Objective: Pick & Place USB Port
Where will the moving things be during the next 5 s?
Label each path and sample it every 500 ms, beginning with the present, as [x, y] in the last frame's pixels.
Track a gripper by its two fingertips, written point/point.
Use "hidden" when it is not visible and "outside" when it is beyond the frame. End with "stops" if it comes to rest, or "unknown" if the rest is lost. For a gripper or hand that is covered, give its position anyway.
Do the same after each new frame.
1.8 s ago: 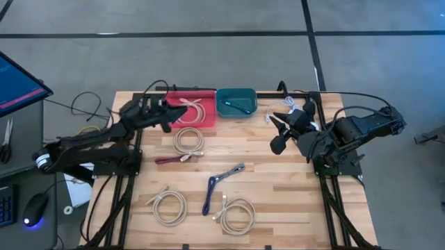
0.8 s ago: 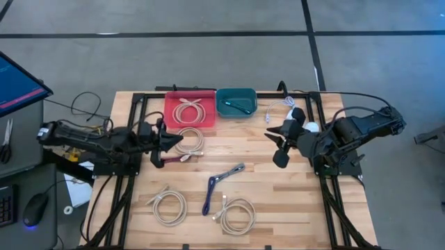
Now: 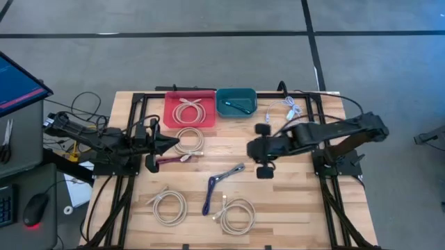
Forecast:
gray USB cable: [229, 173] [229, 173] [229, 173] [229, 173] [229, 173] [229, 173] [228, 173] [227, 165] [231, 140] [242, 107] [244, 96]
robot's right gripper: [248, 156]/[248, 153] [242, 165]/[241, 161] [240, 171]/[237, 163] [237, 168]/[235, 162] [238, 171]/[236, 164] [237, 168]/[236, 161] [238, 174]/[237, 167] [237, 169]/[237, 169] [238, 139]/[238, 139] [251, 108]/[251, 107] [255, 98]/[255, 98]

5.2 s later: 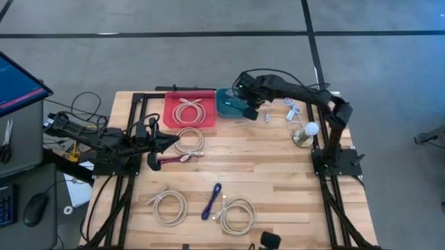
gray USB cable: [242, 96] [238, 101] [236, 103] stops
robot's right gripper: [251, 102]/[251, 102] [244, 102]/[244, 102] [244, 102]/[244, 102] [244, 105]/[246, 100] [243, 105]/[244, 100] [240, 125]/[242, 119] [241, 151]/[242, 145] [245, 166]/[247, 160] [255, 182]/[258, 178] [256, 205]/[262, 199] [246, 216]/[252, 209]

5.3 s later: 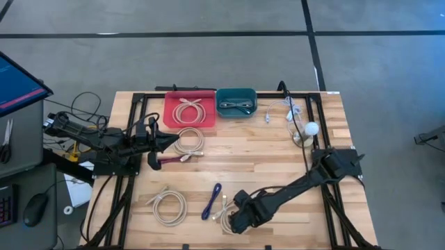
coiled beige cable: [236, 215] [237, 215] [239, 216] [236, 182] [217, 147] [206, 132] [193, 140] [193, 138] [192, 135] [190, 124] [186, 111]
robot's left gripper: [179, 136]/[179, 136] [179, 136]/[179, 136] [179, 136]/[179, 136] [179, 136]/[179, 136] [179, 137]/[179, 139] [180, 138]/[178, 146] [188, 142]/[185, 151] [188, 144]/[186, 150] [187, 147]/[187, 147] [185, 137]/[185, 137] [186, 115]/[186, 115]
robot's right gripper: [245, 216]/[251, 210] [251, 213]/[252, 211] [251, 204]/[251, 203] [250, 167]/[250, 167] [232, 140]/[232, 140] [218, 124]/[218, 124] [202, 130]/[202, 130] [202, 129]/[202, 129] [203, 127]/[203, 126] [224, 128]/[225, 123] [254, 120]/[257, 116]

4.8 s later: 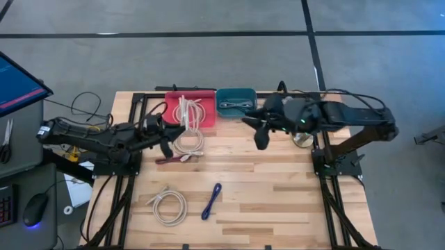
coiled beige cable: [188, 117] [182, 103] [179, 97] [181, 102] [185, 106] [195, 108] stops
robot's left gripper: [187, 124]/[187, 125] [183, 105]/[183, 105] [187, 103]/[188, 103] [189, 107]/[189, 107] [188, 107]/[190, 108] [193, 106]/[196, 108] [190, 107]/[191, 109] [184, 129]/[184, 130] [184, 142]/[184, 142] stops
robot's right gripper: [242, 121]/[245, 116] [264, 124]/[267, 120] [267, 131]/[270, 127] [267, 130]/[271, 126] [267, 130]/[271, 126] [267, 130]/[271, 126] [267, 131]/[271, 126] [267, 131]/[271, 126] [267, 131]/[271, 126] [267, 129]/[270, 125] [265, 124]/[269, 119]

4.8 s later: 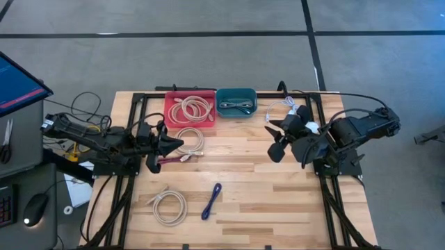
dark blue USB cable: [211, 201] [211, 201] [211, 201] [211, 201] [211, 201] [211, 201] [211, 201] [211, 201] [211, 201] [209, 198] [206, 192]
robot's right gripper: [266, 127]/[269, 122] [264, 120]/[268, 116] [238, 149]/[238, 143] [226, 163]/[225, 158] [222, 172]/[220, 167] [220, 183]/[216, 173] [219, 187]/[215, 179] [220, 192]/[216, 185] [218, 193]/[215, 187] [219, 194]/[217, 188] [214, 191]/[214, 191]

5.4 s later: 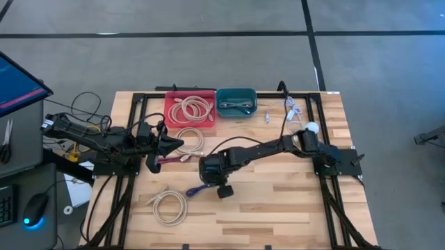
dark blue USB cable: [204, 187] [201, 169] [208, 148] [222, 129] [234, 107] stops
robot's right gripper: [213, 184]/[213, 184] [209, 166]/[209, 166] [221, 146]/[221, 146] [238, 131]/[238, 131] [244, 110]/[244, 110] [242, 106]/[242, 106] [241, 106]/[241, 106] [239, 107]/[239, 107] [240, 110]/[241, 107] [237, 109]/[238, 106] [227, 118]/[228, 115]

